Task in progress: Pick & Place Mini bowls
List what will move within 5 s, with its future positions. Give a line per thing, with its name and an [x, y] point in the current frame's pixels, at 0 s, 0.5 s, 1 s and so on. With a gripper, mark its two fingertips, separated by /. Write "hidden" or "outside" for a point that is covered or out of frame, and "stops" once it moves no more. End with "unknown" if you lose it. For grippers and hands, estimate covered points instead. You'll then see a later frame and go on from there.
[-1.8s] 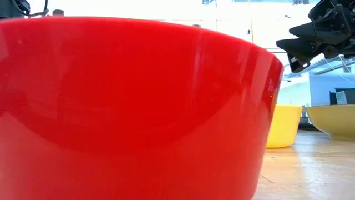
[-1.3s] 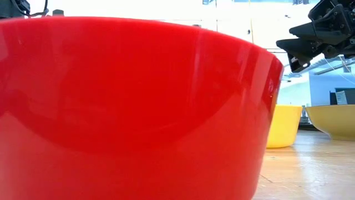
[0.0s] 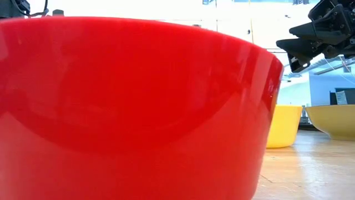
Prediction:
robot's left gripper: [119, 51]/[120, 43] [119, 51]/[120, 43] [119, 51]/[120, 43] [119, 51]/[120, 43] [119, 51]/[120, 43] [119, 51]/[120, 43] [119, 49]/[120, 41] [120, 23]/[118, 14] [131, 36]/[129, 27] [119, 51]/[117, 38] [73, 87]/[73, 78]

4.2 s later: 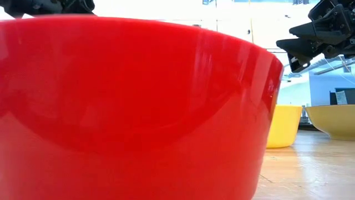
robot's left gripper: [132, 38]/[130, 27] [101, 66]/[100, 53] [72, 95]/[73, 89] [76, 106]/[75, 105] [89, 96]/[89, 95] [149, 37]/[149, 37] [142, 54]/[142, 54] [119, 70]/[119, 70] [104, 74]/[104, 74] [105, 74]/[106, 74] [106, 74]/[107, 75]
robot's right gripper: [289, 41]/[280, 49] [289, 41]/[280, 49] [289, 41]/[280, 49] [289, 41]/[280, 49] [289, 41]/[280, 49] [289, 41]/[280, 49] [289, 40]/[280, 50] [289, 40]/[280, 50] [289, 40]/[280, 50] [289, 39]/[280, 48] [289, 11]/[279, 23]

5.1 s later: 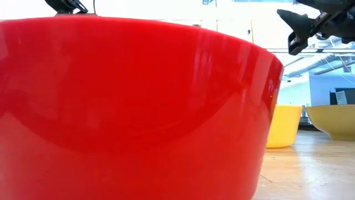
robot's left gripper: [106, 74]/[106, 75] [107, 74]/[107, 74] [107, 73]/[109, 74] [117, 61]/[121, 62] [136, 49]/[140, 45] [151, 33]/[152, 26] [154, 25]/[154, 16] [154, 21]/[153, 10] [154, 18]/[152, 7] stops
robot's right gripper: [289, 8]/[280, 20] [290, 7]/[280, 19] [289, 8]/[279, 20] [276, 7]/[271, 18] [253, 7]/[250, 17] [228, 30]/[230, 34] [212, 70]/[216, 70] [215, 93]/[218, 91] [215, 105]/[217, 103] [211, 113]/[212, 110] [207, 110]/[207, 110]

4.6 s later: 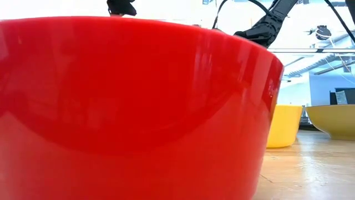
yellow mini bowl: hidden hidden [176, 30] [177, 29] [175, 20] [171, 12] [170, 10] hidden hidden hidden hidden
robot's left gripper: [153, 16]/[151, 5] [154, 16]/[150, 6] [157, 16]/[148, 10] [173, 22]/[163, 19] [175, 13]/[161, 10] outside outside [174, 25]/[174, 24] [139, 46]/[139, 46] [124, 59]/[124, 59] [124, 64]/[125, 64]
robot's right gripper: [211, 112]/[212, 111] [203, 106]/[203, 106] [186, 42]/[186, 42] [187, 14]/[187, 15] [188, 7]/[188, 7] outside outside outside [215, 5]/[213, 11] [217, 17]/[215, 23] [217, 18]/[215, 23]

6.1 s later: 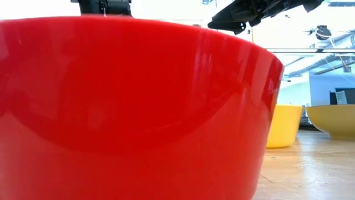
robot's left gripper: [120, 70]/[123, 70] [121, 57]/[124, 56] [145, 38]/[146, 33] [151, 24]/[146, 18] [157, 70]/[150, 70] [159, 98]/[153, 99] [156, 101]/[155, 101] [163, 75]/[163, 75] [165, 31]/[165, 31] [158, 53]/[158, 53] [157, 66]/[157, 66]
robot's right gripper: [217, 18]/[215, 23] [217, 17]/[215, 23] [217, 17]/[215, 23] [219, 25]/[217, 30] [222, 25]/[220, 32] stops

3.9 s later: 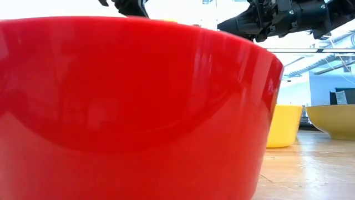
robot's left gripper: [166, 29]/[166, 29] [159, 49]/[159, 49] [157, 65]/[157, 65] [155, 67]/[155, 67] [155, 67]/[155, 67] [154, 68]/[154, 68] [154, 68]/[154, 68] [156, 59]/[157, 60] [164, 33]/[165, 28] [134, 21]/[128, 9] [53, 38]/[51, 27]

